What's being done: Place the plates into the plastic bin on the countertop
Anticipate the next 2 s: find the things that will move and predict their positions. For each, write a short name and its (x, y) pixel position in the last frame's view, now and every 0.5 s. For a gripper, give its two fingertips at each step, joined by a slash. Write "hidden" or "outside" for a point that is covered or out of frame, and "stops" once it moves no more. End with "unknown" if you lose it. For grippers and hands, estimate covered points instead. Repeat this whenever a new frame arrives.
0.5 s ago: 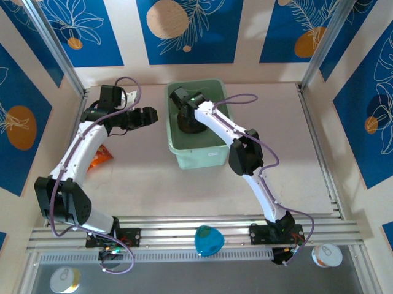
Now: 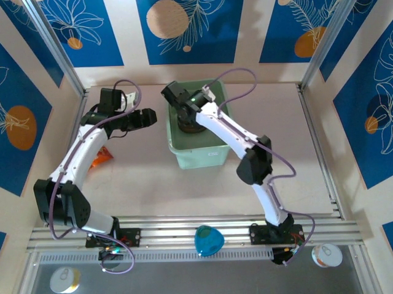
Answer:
robot's left gripper: (143, 122)/(155, 118) (119, 132)/(140, 131) (114, 145)/(136, 146) (118, 140)/(139, 141) (117, 139)/(138, 140)
robot's right gripper: (187, 99)/(202, 116) (251, 108)/(273, 120) (265, 141)/(286, 148) (249, 141)/(269, 141) (248, 136)/(267, 136)

